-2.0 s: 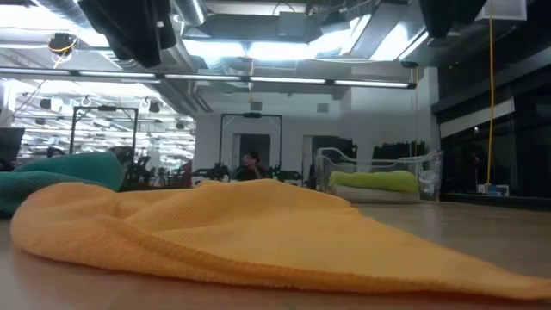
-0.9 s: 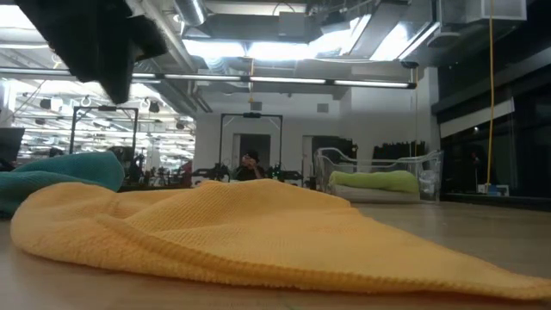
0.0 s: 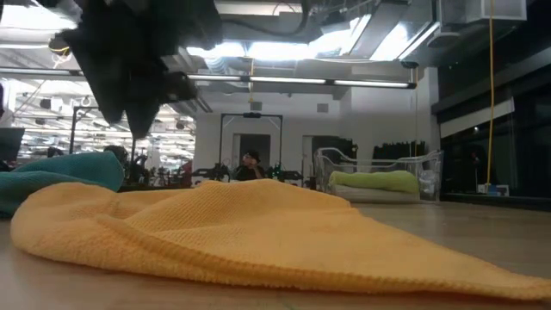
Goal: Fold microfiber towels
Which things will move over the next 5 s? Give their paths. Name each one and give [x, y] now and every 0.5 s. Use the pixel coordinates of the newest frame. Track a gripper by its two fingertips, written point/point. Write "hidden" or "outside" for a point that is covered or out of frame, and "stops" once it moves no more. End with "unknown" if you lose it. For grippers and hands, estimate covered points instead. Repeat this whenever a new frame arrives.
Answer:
orange microfiber towel: [245, 236] [245, 236] [245, 236] [245, 236] [245, 236] [245, 236] [243, 235] [245, 237] [245, 236] [245, 235] [235, 231]
robot's left gripper: [133, 137]/[109, 123] outside [125, 100]/[109, 73] [70, 160]/[39, 133] [68, 174]/[36, 147] [87, 196]/[68, 179] [6, 183]/outside [78, 196]/[57, 178] [62, 190]/[34, 165] [94, 194]/[70, 181] [37, 183]/outside

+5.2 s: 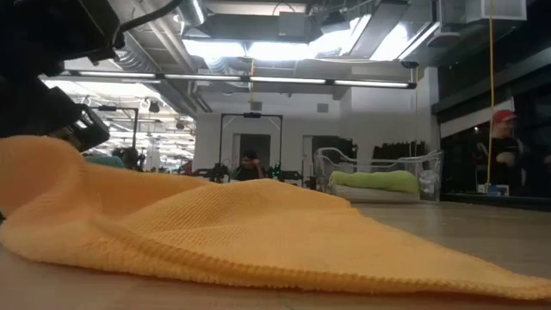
orange microfiber towel: [228, 229] [213, 232] [214, 228] [206, 233] [196, 237] [196, 236] [198, 239] [197, 237] [198, 239] stops

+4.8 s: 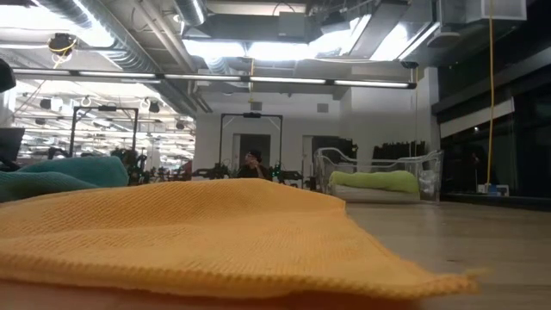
orange microfiber towel: [200, 242] [200, 242] [200, 243] [204, 244] [206, 245] [206, 246] [204, 242] [198, 217] [251, 145] [274, 103] [307, 93]
robot's left gripper: outside outside outside outside outside outside outside outside [89, 57]/[89, 57] outside outside
robot's right gripper: outside outside [512, 113]/[451, 114] outside/[459, 249] [471, 290]/[398, 241] outside/[383, 298] outside [413, 212]/[412, 211] [400, 13]/[400, 13] outside outside

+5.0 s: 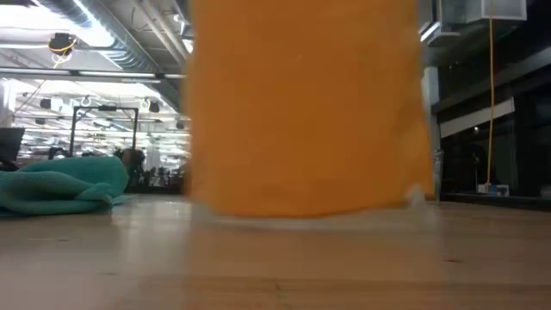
orange microfiber towel: [307, 93] [300, 69] [292, 97] [293, 112] [299, 119] [293, 135] [279, 157] [265, 179] [258, 188] [248, 196] [252, 208]
robot's left gripper: outside outside outside outside outside outside [168, 17]/[168, 17] [192, 90]/[192, 90] [178, 129]/[178, 129] [154, 147]/[154, 147] [159, 147]/[160, 152]
robot's right gripper: outside outside outside [438, 37]/[438, 37] outside outside [403, 93]/[403, 93] [363, 120]/[363, 120] [353, 139]/[353, 139] [352, 172]/[353, 172] [350, 177]/[353, 170]

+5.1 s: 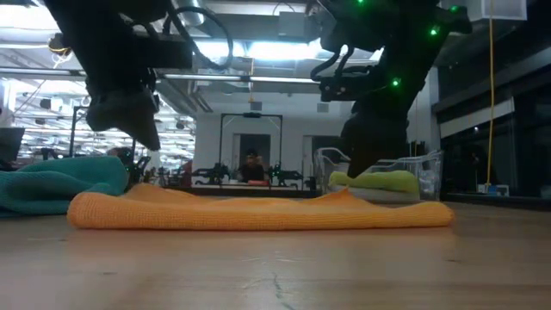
orange microfiber towel: [254, 211] [254, 211] [254, 211] [257, 210] [302, 212] [310, 214] [313, 216] [399, 221] [422, 222] stops
robot's left gripper: [156, 144]/[157, 150] [135, 107]/[137, 106] [97, 99]/[93, 93] [96, 98]/[92, 91] [97, 98]/[94, 91] [97, 98]/[94, 91] [98, 97]/[95, 90] [99, 97]/[95, 90] [166, 60]/[162, 45] [294, 97]/[294, 88] [304, 139]/[292, 135]
robot's right gripper: [350, 177]/[354, 169] [353, 149]/[355, 145] [362, 165]/[365, 164] [383, 223]/[385, 221] [401, 193]/[404, 185] [274, 88]/[284, 99] [238, 206]/[252, 207] [492, 257]/[471, 243] outside outside outside

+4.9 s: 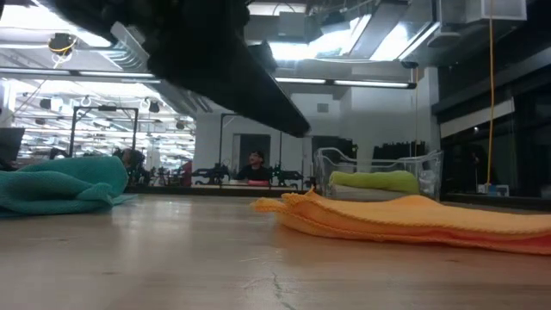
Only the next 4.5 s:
orange microfiber towel: [422, 222] [422, 222] [422, 222] [424, 222] [424, 222] [424, 222] [422, 221] [401, 209] [368, 189] [372, 168]
robot's left gripper: [302, 124]/[293, 116] [313, 172]/[303, 182] [294, 200]/[279, 214] [292, 204]/[280, 219] [293, 208]/[280, 223] [298, 224]/[287, 243] [283, 234]/[281, 239] [273, 232]/[273, 232] [184, 231]/[184, 231] [244, 60]/[244, 60]
robot's right gripper: outside outside outside outside outside/[541, 223] outside/[544, 229] outside outside outside outside

